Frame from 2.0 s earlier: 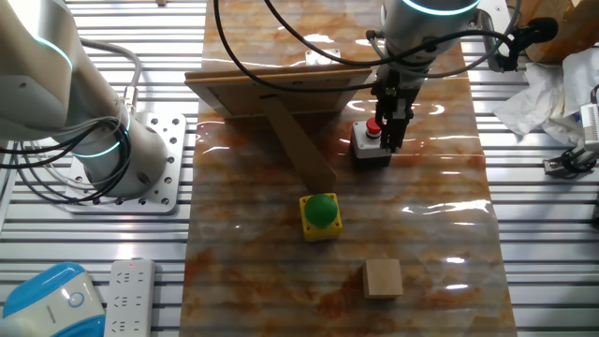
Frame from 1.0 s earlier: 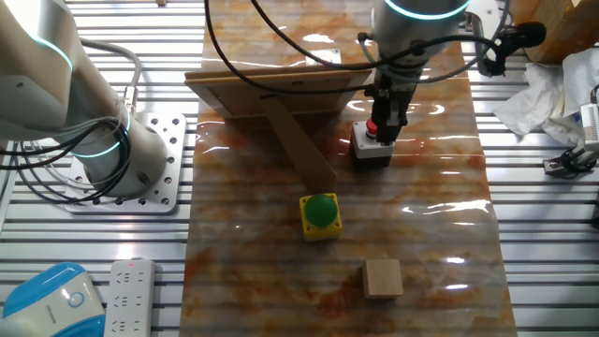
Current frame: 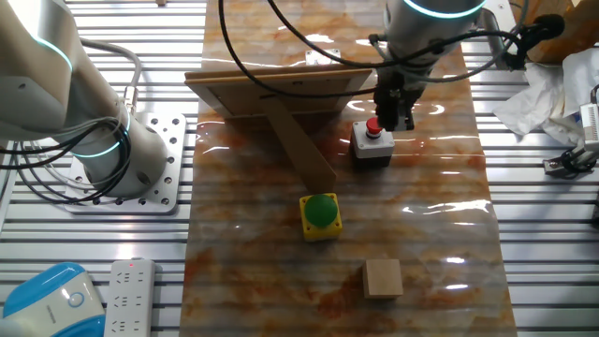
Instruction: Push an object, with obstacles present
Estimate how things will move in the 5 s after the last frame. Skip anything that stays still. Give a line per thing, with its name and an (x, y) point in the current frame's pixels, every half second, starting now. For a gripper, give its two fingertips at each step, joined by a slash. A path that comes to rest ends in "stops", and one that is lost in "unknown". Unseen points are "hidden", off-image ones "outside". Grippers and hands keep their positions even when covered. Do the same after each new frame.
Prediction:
gripper: (382, 125)/(382, 125) (381, 124)/(381, 124) (380, 130)/(380, 130) (376, 147)/(376, 147) (369, 171)/(369, 171) (362, 193)/(362, 193) (355, 209)/(355, 209) stops

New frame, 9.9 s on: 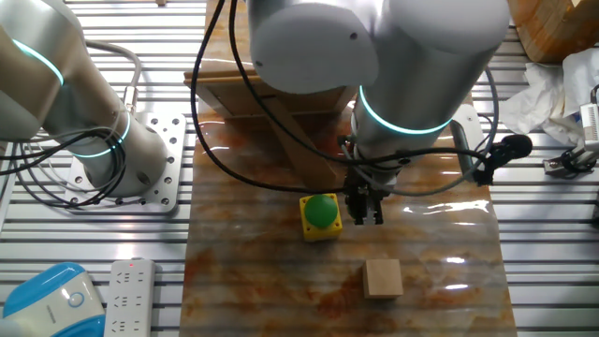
gripper: (353, 211)/(353, 211) (353, 212)/(353, 212) (341, 237)/(341, 237) (332, 264)/(332, 264) (328, 284)/(328, 284) (330, 290)/(330, 290) (331, 293)/(331, 293) (333, 295)/(333, 295) (338, 296)/(338, 296) (344, 292)/(344, 292) (351, 288)/(351, 288)

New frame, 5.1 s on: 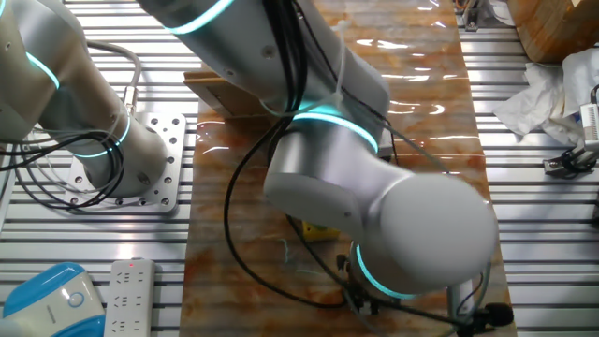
gripper: (354, 285)/(354, 285) (355, 282)/(355, 282) (357, 280)/(357, 280) (363, 281)/(363, 281) (371, 283)/(371, 283) (381, 283)/(381, 283) (389, 283)/(389, 283) (392, 282)/(392, 282) (393, 282)/(393, 282) (379, 287)/(379, 287) (372, 306)/(372, 306)

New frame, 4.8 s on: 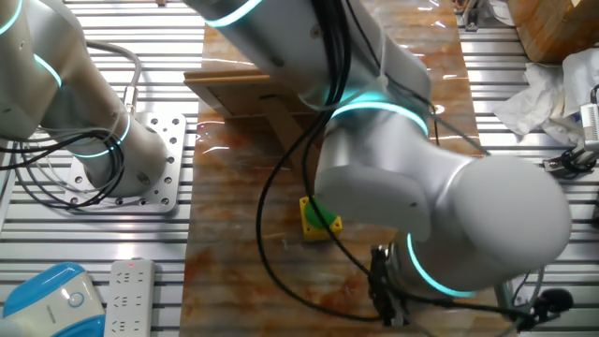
gripper: (374, 298)/(374, 298) (372, 310)/(372, 310) (372, 310)/(372, 310) (369, 322)/(369, 322) (376, 325)/(376, 325) (381, 324)/(381, 324) (380, 324)/(380, 324) (382, 325)/(382, 325) stops

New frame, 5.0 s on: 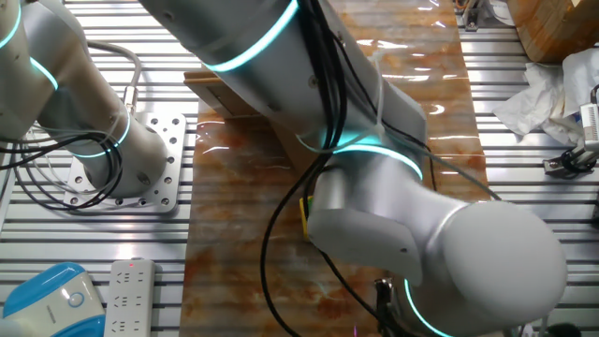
wooden cube: hidden hidden (411, 279) (410, 279) (409, 279) (408, 278) (407, 273) (406, 268) (406, 263) stops
gripper: (383, 328)/(383, 328) (396, 331)/(396, 331) (410, 328)/(410, 328) (416, 318)/(416, 318) (417, 312)/(417, 312) (419, 304)/(419, 304) (422, 297)/(422, 297) (422, 292)/(422, 292) (423, 284)/(423, 284) (424, 275)/(424, 275) (426, 284)/(426, 284)

